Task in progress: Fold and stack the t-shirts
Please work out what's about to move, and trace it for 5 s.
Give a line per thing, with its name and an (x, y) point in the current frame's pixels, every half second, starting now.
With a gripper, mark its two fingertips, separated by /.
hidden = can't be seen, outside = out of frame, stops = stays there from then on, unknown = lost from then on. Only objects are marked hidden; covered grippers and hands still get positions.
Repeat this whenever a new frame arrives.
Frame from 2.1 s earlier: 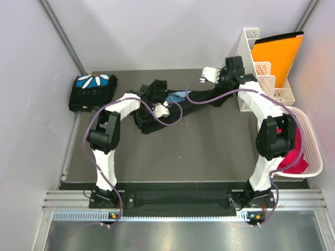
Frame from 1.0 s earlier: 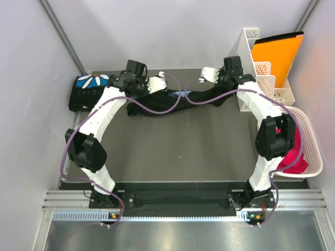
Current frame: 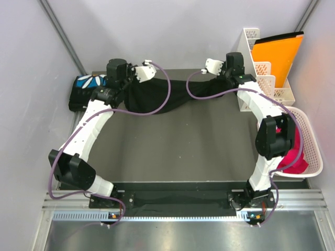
black t-shirt with brushstroke print: (171, 94) (172, 85) (174, 76) (176, 70) (181, 74) (182, 65) (180, 37) (179, 97) (178, 103) (177, 104) (177, 105)
robot's left gripper: (127, 73)/(127, 73) (110, 64)/(110, 64) (109, 53)/(109, 53) (98, 29)/(98, 29) (101, 22)/(101, 22) (113, 10)/(113, 10) (95, 13)/(95, 13) (126, 106)/(126, 106) (127, 121)/(127, 121) (118, 127)/(118, 127) (115, 124)/(114, 129)
robot's right gripper: (233, 69)/(233, 69) (241, 64)/(241, 64) (250, 45)/(250, 45) (279, 13)/(279, 13) (280, 1)/(280, 1) outside outside (220, 110)/(220, 110) (219, 125)/(219, 124) (208, 120)/(208, 119) (206, 125)/(205, 114)

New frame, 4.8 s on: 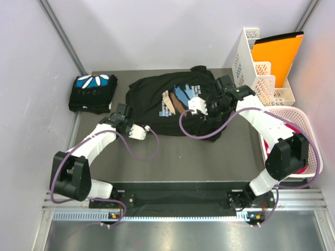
robot's left gripper: (115, 126)/(115, 126) (115, 109)/(113, 125) (130, 103)/(129, 119) (139, 111)/(139, 126) (141, 106)/(141, 122) stops
robot's right gripper: (204, 121)/(204, 119) (214, 119)/(215, 108) (220, 122)/(222, 116) (220, 125)/(221, 120) (219, 130)/(220, 125) (218, 129)/(218, 124) (218, 128)/(217, 123) (215, 130)/(214, 125) (214, 128)/(214, 128) (223, 143)/(223, 143) (229, 146)/(228, 144)

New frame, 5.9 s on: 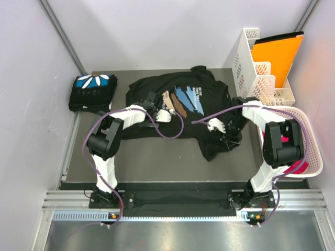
robot's left gripper: (143, 106)/(142, 121) (144, 105)/(143, 120) (144, 105)/(143, 120) (145, 104)/(144, 119) (145, 104)/(144, 119) (146, 104)/(146, 119) (147, 105)/(150, 119) (145, 98)/(149, 114) (144, 100)/(147, 115) (145, 107)/(147, 122) (147, 103)/(148, 118)
robot's right gripper: (230, 150)/(229, 144) (228, 148)/(228, 148) (231, 137)/(231, 137) (232, 132)/(232, 132) (228, 135)/(226, 127) (218, 151)/(214, 144) (218, 159)/(215, 153) (216, 161)/(213, 155) (216, 159)/(214, 154) (217, 157)/(215, 152) (215, 152)/(215, 152)

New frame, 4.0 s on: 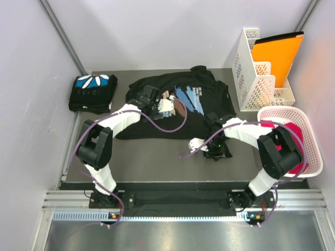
robot's left gripper: (144, 99)/(147, 114) (145, 108)/(147, 122) (147, 103)/(148, 118) (147, 102)/(148, 117) (149, 99)/(150, 114) (150, 97)/(151, 112) stops
robot's right gripper: (216, 160)/(214, 154) (217, 157)/(215, 152) (215, 152)/(215, 152) (208, 142)/(208, 142) (200, 141)/(200, 141) (191, 145)/(185, 137) (210, 155)/(207, 149) (208, 157)/(206, 151) (205, 160)/(202, 154) (204, 153)/(204, 153) (216, 142)/(216, 141)

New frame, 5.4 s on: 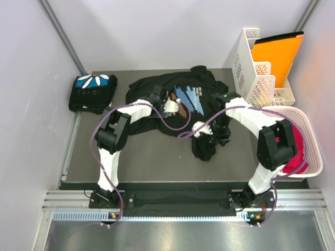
robot's left gripper: (151, 97)/(151, 111) (151, 97)/(151, 111) (151, 97)/(151, 111) (150, 97)/(150, 112) (149, 97)/(149, 111) (149, 97)/(149, 111) (149, 97)/(149, 111) (150, 97)/(151, 112) (154, 100)/(158, 116) (162, 103)/(165, 120) (183, 111)/(182, 128)
robot's right gripper: (222, 146)/(220, 140) (217, 160)/(214, 154) (210, 165)/(207, 159) (208, 161)/(206, 155) (211, 154)/(210, 148) (210, 147)/(210, 147) (209, 131)/(209, 131) (208, 134)/(208, 134) (206, 128)/(206, 128) (206, 122)/(206, 122) (203, 120)/(203, 120)

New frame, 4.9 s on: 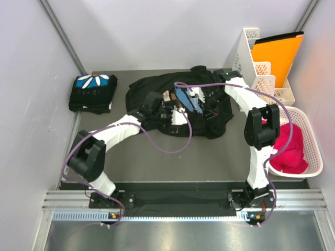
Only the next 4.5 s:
robot's left gripper: (180, 109)/(180, 127) (197, 118)/(194, 135) (202, 115)/(200, 131) (201, 112)/(201, 122) (202, 109)/(202, 117) (203, 111)/(203, 111) (197, 106)/(197, 106) (192, 104)/(192, 104) stops
robot's right gripper: (203, 120)/(203, 120) (203, 114)/(203, 114) (202, 110)/(202, 110) (201, 109)/(201, 109) (200, 111)/(200, 110) (201, 111)/(201, 111) (206, 102)/(207, 99) (209, 102)/(211, 97) (203, 105)/(206, 99) (198, 104)/(201, 99)

